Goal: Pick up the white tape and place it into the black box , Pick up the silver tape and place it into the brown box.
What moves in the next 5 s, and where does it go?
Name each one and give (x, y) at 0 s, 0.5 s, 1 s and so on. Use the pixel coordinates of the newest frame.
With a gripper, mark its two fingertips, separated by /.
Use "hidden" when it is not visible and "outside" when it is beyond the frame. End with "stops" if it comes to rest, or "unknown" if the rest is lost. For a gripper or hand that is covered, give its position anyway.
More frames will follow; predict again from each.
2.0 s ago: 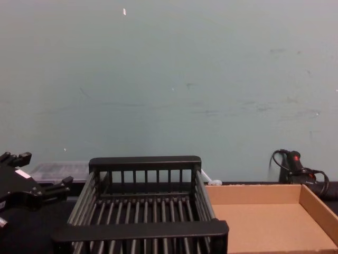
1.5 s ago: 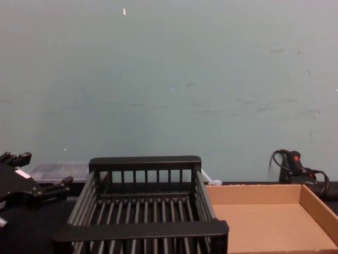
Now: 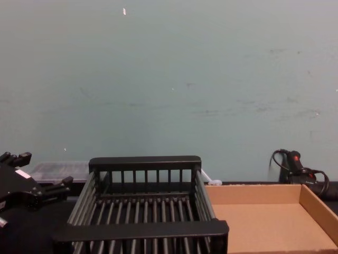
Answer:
white tape roll: hidden hidden hidden hidden hidden hidden hidden hidden hidden (306, 232) (281, 202)
right gripper: outside outside outside outside outside outside outside outside outside (318, 216)/(325, 211) (292, 186)/(298, 182)

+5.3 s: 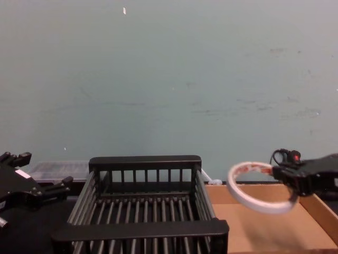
white tape roll: (262, 188) (233, 181) (204, 174) (195, 173) (186, 202) (182, 222) stops
right gripper: (274, 173)/(280, 168) (245, 165)/(250, 161) (215, 158)/(221, 153) (206, 156)/(211, 152) (200, 157)/(212, 150) (193, 162)/(217, 146) (194, 162)/(225, 143) (205, 163)/(238, 142) (237, 189)/(269, 164) (252, 241)/(281, 213) (248, 253)/(276, 248)

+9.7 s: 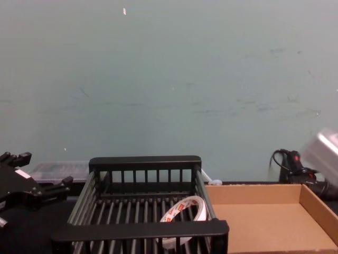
silver tape roll: hidden (268, 250) (277, 210) (277, 220) (276, 230) (276, 235) stops
right gripper: outside (268, 240)/(277, 233) (277, 199)/(285, 194) (277, 198)/(288, 191) (276, 197)/(291, 188) (276, 194)/(297, 182) (277, 188)/(305, 172) (284, 186)/(317, 166) (314, 201)/(337, 180) (320, 212)/(337, 193) (319, 212)/(337, 193)

